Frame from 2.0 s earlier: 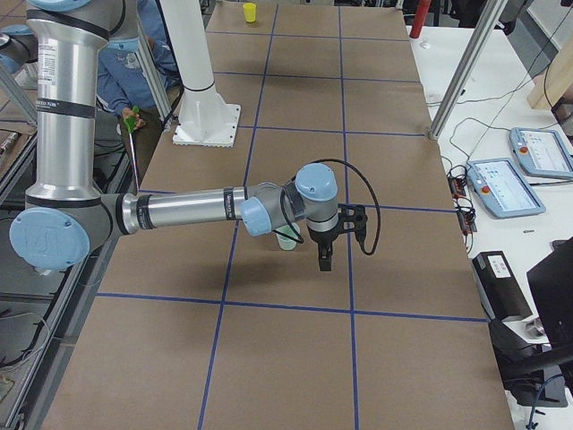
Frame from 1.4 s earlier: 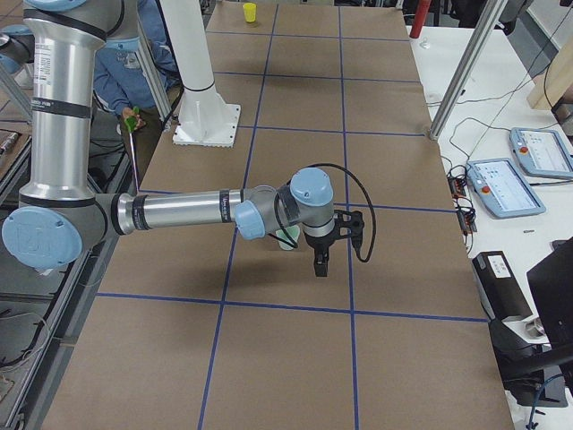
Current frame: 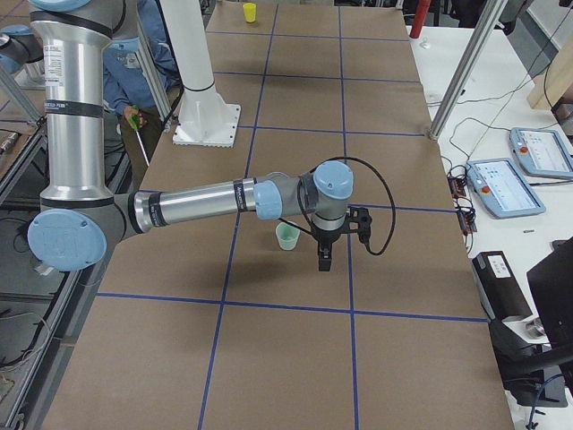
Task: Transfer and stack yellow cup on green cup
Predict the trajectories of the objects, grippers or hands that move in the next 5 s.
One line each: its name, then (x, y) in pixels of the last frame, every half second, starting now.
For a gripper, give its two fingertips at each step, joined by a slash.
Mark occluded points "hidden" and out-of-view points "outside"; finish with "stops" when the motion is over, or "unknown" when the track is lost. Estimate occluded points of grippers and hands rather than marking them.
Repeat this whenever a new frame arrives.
robot's left gripper: outside/(298, 2) outside/(298, 2) outside/(302, 2) (295, 11)/(307, 17) (283, 21)/(296, 27) (265, 17)/(280, 21) (255, 15)/(269, 16) (252, 17)/(266, 18) (247, 18)/(261, 18) (242, 19)/(256, 18) (239, 20)/(252, 19)
robot's right gripper: (322, 239)/(323, 267) (320, 241)/(320, 270) (319, 240)/(319, 268) (318, 236)/(320, 263) (318, 231)/(320, 258) (315, 225)/(319, 251) (313, 220)/(317, 246) (314, 218)/(319, 244) (314, 217)/(318, 243) stops

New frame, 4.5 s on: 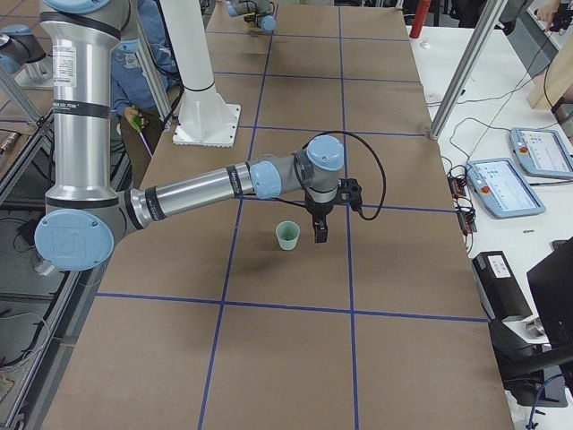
robot's left gripper: (242, 19)/(256, 18) (239, 20)/(252, 19) (239, 18)/(252, 17) (239, 14)/(248, 13) outside outside outside outside outside outside/(281, 5) (302, 6)/(310, 14)
robot's right gripper: (314, 214)/(318, 240) (313, 213)/(317, 239) (313, 211)/(317, 237) (313, 208)/(318, 234) (314, 208)/(319, 233) (315, 205)/(320, 230) (319, 203)/(323, 229) stops

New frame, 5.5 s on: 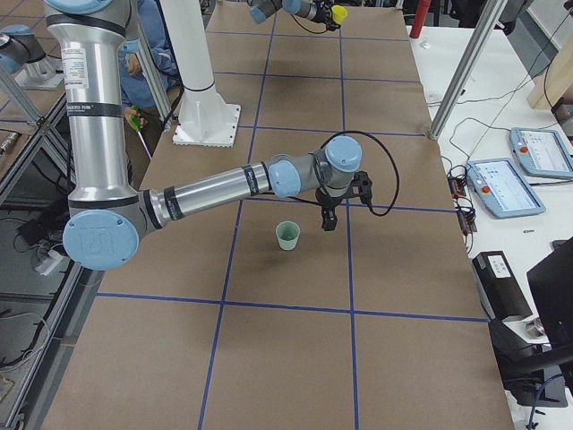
yellow cup: (338, 14) (337, 41) (335, 63) (329, 80) (326, 90) hidden hidden (319, 103) (311, 107) stops
robot's left gripper: (330, 20)/(334, 30) (347, 41)/(345, 51) (328, 77)/(321, 85) (325, 94)/(313, 100) (333, 103)/(320, 108) (332, 111)/(319, 116) (326, 111)/(313, 115) (321, 113)/(308, 116) (317, 112)/(304, 115) stops
robot's right gripper: (321, 199)/(325, 226) (320, 201)/(324, 227) (324, 193)/(328, 219) (324, 177)/(330, 203) (324, 150)/(331, 175) (320, 112)/(323, 135) (315, 97)/(317, 119) (315, 95)/(316, 116) (319, 96)/(320, 116) (320, 99)/(321, 119) (316, 100)/(319, 119)

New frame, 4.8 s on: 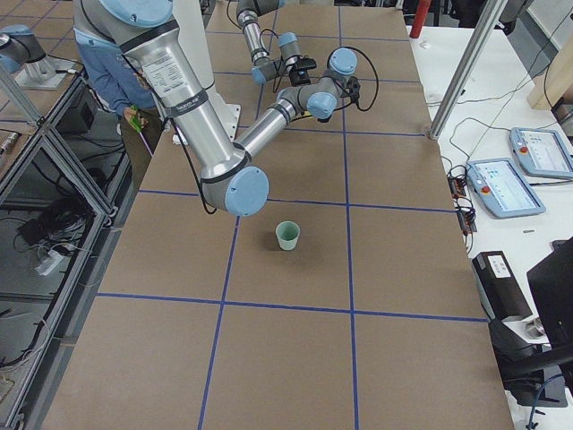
yellow cup: (309, 107) (309, 108) hidden hidden hidden hidden hidden (306, 198) (302, 205) (297, 215) (291, 226)
robot's left gripper: (315, 114)/(301, 116) (315, 114)/(301, 117) (314, 115)/(300, 118) (314, 117)/(300, 119) (315, 117)/(300, 120) (317, 114)/(297, 119) (316, 113)/(296, 118) (321, 109)/(302, 115) (326, 106)/(308, 113) stops
robot's right gripper: (317, 100)/(319, 119) (315, 101)/(318, 119) (313, 108)/(315, 119) (313, 112)/(314, 116) (312, 116)/(313, 118) (313, 117)/(314, 118) (325, 134)/(325, 135) (310, 184)/(310, 185) (290, 220)/(290, 221) (287, 228)/(287, 229) (284, 230)/(284, 231)

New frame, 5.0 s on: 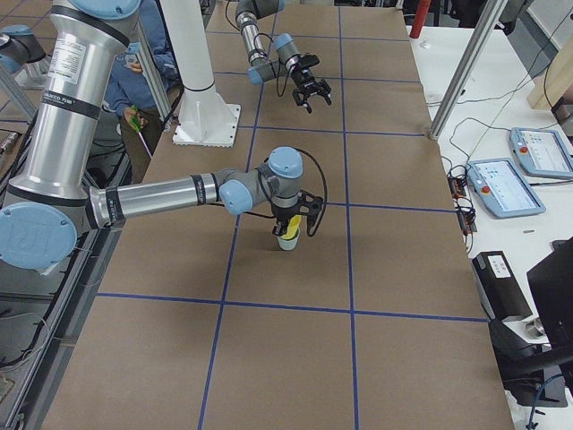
robot's left gripper: (327, 106)/(309, 113) (327, 107)/(309, 114) (326, 107)/(308, 114) (334, 100)/(318, 109) (357, 76)/(347, 88) (361, 45)/(356, 55) (351, 11)/(348, 20) outside/(324, 3) outside/(305, 0) stops
robot's right gripper: (284, 230)/(284, 231) (286, 227)/(285, 228) (287, 224)/(283, 235) (291, 217)/(282, 240) (300, 219)/(292, 243) (311, 224)/(304, 247) (313, 223)/(308, 247) (314, 226)/(310, 251) (316, 234)/(310, 261) (315, 246)/(310, 274) (316, 247)/(309, 275)

